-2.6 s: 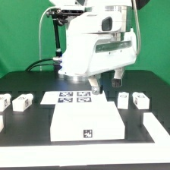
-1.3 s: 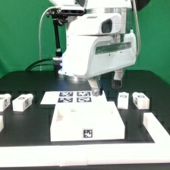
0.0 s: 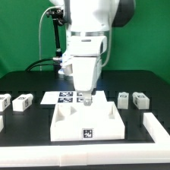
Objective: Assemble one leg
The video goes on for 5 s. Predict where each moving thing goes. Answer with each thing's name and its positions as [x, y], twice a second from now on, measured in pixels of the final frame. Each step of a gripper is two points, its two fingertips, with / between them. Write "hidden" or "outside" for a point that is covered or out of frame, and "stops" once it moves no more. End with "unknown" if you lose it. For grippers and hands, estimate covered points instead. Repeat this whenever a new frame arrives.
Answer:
white square tabletop: [87, 120] [86, 120] [85, 120] [84, 120] [84, 120] [97, 124] [113, 129] [116, 130] stops
gripper: [88, 104]/[91, 96] [83, 109]/[82, 101] [85, 112]/[85, 105] [85, 109]/[85, 108] [85, 109]/[85, 108] [95, 112]/[95, 111] [111, 118]/[111, 117] [111, 120]/[110, 115] [111, 123]/[109, 113] [111, 122]/[109, 112] [115, 101]/[118, 94]

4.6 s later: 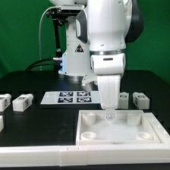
gripper: [111, 117]/[110, 108] [114, 101]/[118, 94] [110, 101]/[122, 95] [114, 97]/[136, 93] [135, 94]/[157, 90] [134, 93]/[155, 89] [135, 92]/[155, 88] [135, 98]/[156, 94] [134, 102]/[154, 98] [139, 101]/[148, 99] [138, 101]/[148, 99]

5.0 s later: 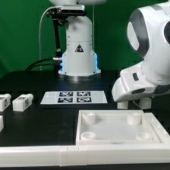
white square tabletop: [116, 130] [116, 130] [116, 130] [116, 130] [116, 130] [116, 130] [116, 130] [116, 130] [115, 130] [114, 128] [115, 127]
white table leg with markers: [142, 100] [143, 92] [145, 81] [141, 81] [131, 84] [139, 89] [147, 99] [150, 111] [149, 116] [146, 116] [143, 115]
gripper: [138, 101]/[148, 99] [138, 84]/[148, 82] [143, 81]/[153, 80] [136, 79]/[146, 77] [123, 80]/[134, 79] [131, 83]/[143, 82] [140, 97]/[153, 95] [146, 109]/[160, 106] [142, 113]/[155, 111] [137, 112]/[150, 110] [130, 114]/[154, 110]

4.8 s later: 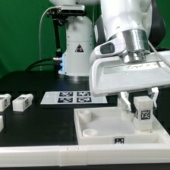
white table leg with markers: [143, 115] [143, 114] [143, 114] [143, 114] [143, 114] [143, 114] [143, 114] [141, 115] [144, 116] [146, 116] [147, 116]
gripper: [133, 113]/[151, 110] [128, 114]/[156, 110] [127, 114]/[156, 110] [128, 113]/[157, 108] [131, 113]/[160, 107] [133, 114]/[151, 110] [135, 113]/[149, 111] [136, 113]/[149, 112] [143, 112]/[150, 114] [141, 111]/[154, 115] [137, 112]/[167, 112]

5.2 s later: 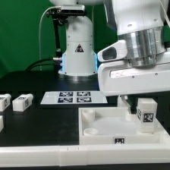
white table leg with markers: [147, 116] [147, 116] [147, 116] [144, 116] [143, 116] [144, 117] [146, 117] [146, 117] [145, 117] [143, 117] [142, 118]
gripper: [137, 114]/[168, 111] [133, 116]/[165, 110] [139, 115]/[153, 113] [138, 115]/[153, 113] [137, 113]/[149, 114] [139, 113]/[148, 115] [133, 113]/[160, 114] [132, 117]/[164, 113] [131, 119]/[157, 114] [137, 118]/[151, 115] [135, 117]/[150, 116]

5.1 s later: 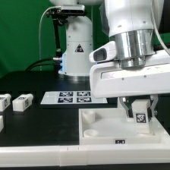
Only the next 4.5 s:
white table leg with markers: [142, 118] [143, 118] [144, 118] stops
gripper: [135, 117]/[149, 116] [138, 116]/[147, 118] [137, 115]/[153, 118] [131, 118]/[163, 116] [133, 119]/[162, 115] [139, 118]/[155, 116] [139, 118]/[153, 116] [138, 116]/[151, 117] [140, 115]/[148, 117] [136, 115]/[157, 117]

